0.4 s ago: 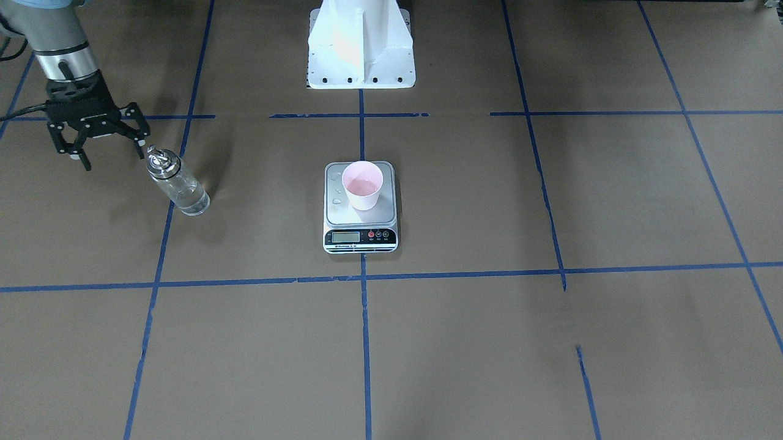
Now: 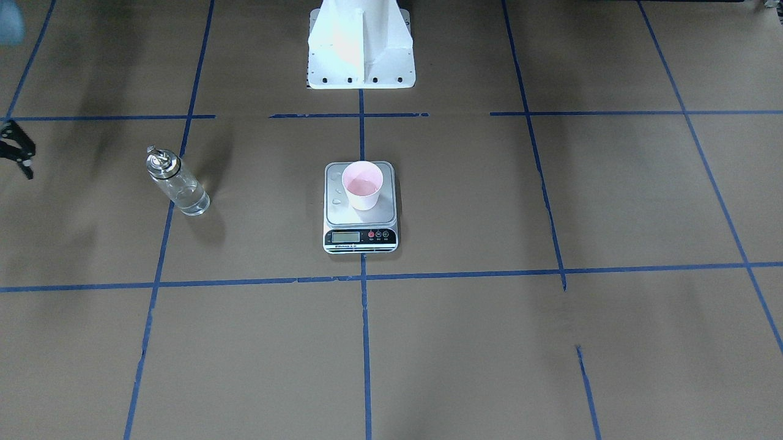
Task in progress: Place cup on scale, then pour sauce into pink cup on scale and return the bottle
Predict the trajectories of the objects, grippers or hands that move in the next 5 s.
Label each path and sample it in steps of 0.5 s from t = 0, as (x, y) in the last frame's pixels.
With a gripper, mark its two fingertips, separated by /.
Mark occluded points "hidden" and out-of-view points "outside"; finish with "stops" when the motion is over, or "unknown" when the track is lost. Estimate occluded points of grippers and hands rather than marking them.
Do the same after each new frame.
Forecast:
robot's right gripper: (30, 180)/outside outside outside outside stops

